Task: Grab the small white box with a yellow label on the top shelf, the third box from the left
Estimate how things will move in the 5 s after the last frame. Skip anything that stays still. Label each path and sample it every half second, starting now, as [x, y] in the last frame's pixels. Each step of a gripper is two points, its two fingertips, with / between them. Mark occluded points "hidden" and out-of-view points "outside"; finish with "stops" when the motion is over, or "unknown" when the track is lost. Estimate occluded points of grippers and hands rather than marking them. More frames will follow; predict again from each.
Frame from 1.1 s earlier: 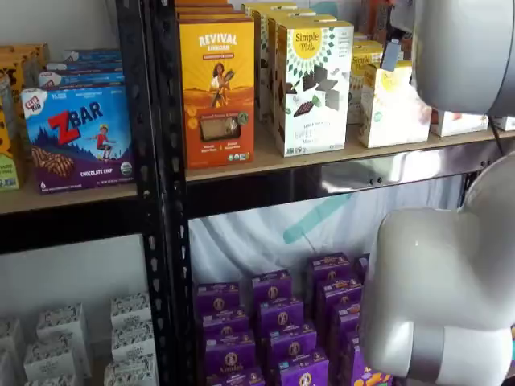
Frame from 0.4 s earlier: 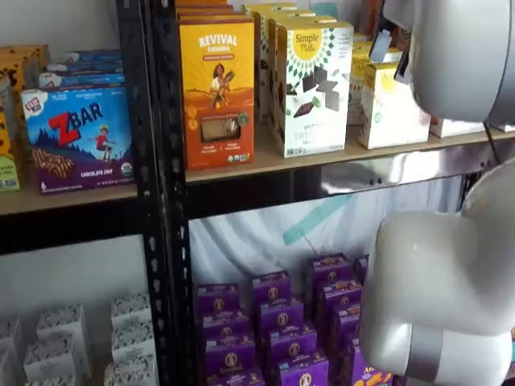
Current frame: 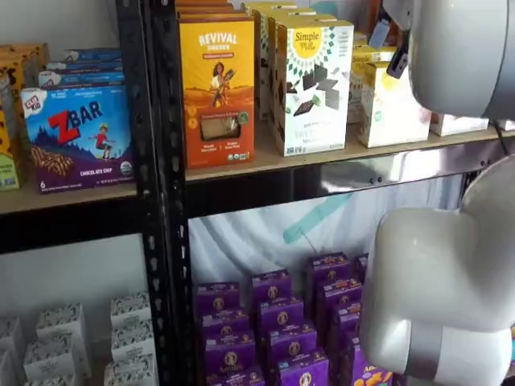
small white box with yellow label: [395, 105] [395, 105] [395, 105] [395, 105] [395, 105] [397, 105] [398, 105] [399, 105] [400, 105] [404, 107] [412, 116]
robot gripper: [393, 76]/[374, 47] [395, 73]/[376, 47] [400, 77]/[378, 56] [407, 85]/[384, 66] [408, 91]/[386, 73] [402, 92]/[387, 79] [398, 93]/[389, 84] [398, 92]/[389, 84] [398, 91]/[389, 83] [402, 91]/[394, 83] [410, 99]/[402, 90]

